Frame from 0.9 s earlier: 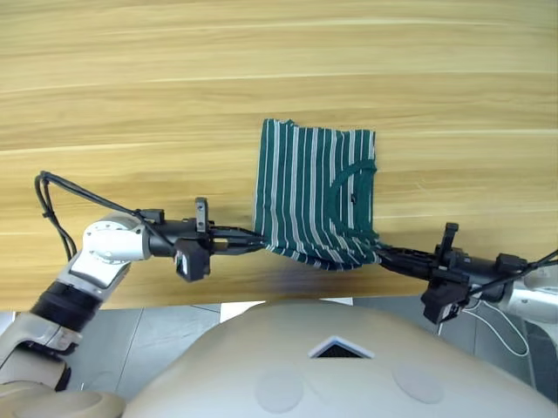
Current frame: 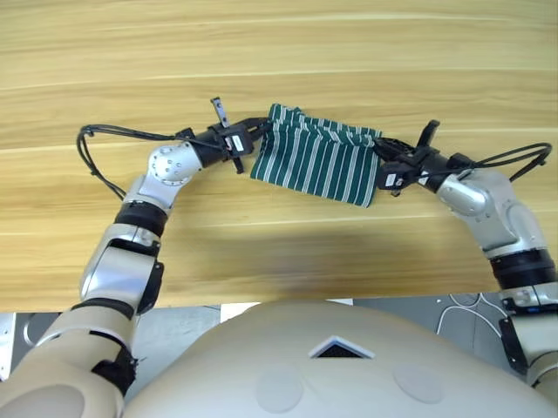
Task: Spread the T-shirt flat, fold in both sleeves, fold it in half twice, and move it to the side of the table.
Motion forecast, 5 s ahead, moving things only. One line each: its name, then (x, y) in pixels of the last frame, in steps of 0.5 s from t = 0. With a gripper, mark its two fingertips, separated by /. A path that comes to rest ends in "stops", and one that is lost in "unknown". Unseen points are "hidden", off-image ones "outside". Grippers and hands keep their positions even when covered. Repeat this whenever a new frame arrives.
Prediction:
green striped T-shirt: (316, 156) (315, 139) (315, 139) (315, 139) (315, 139) (315, 139) (317, 136) (348, 123) (451, 136) (513, 143) (513, 143)
left gripper: (273, 120)/(273, 125) (266, 91)/(273, 108) (251, 19)/(274, 48) (261, 59)/(274, 85) (270, 99)/(274, 123) (274, 114)/(275, 136) (267, 103)/(273, 126) (249, 71)/(263, 95) (214, 65)/(235, 80) (185, 63)/(209, 68) (180, 78)/(196, 70)
right gripper: (372, 145)/(375, 138) (379, 125)/(390, 111) (374, 69)/(418, 28) (333, 83)/(369, 37) (292, 96)/(320, 45) (301, 77)/(337, 31) (322, 53)/(366, 12) (329, 106)/(356, 62) (455, 78)/(482, 73) (521, 11)/(532, 44) (369, 61)/(406, 65)

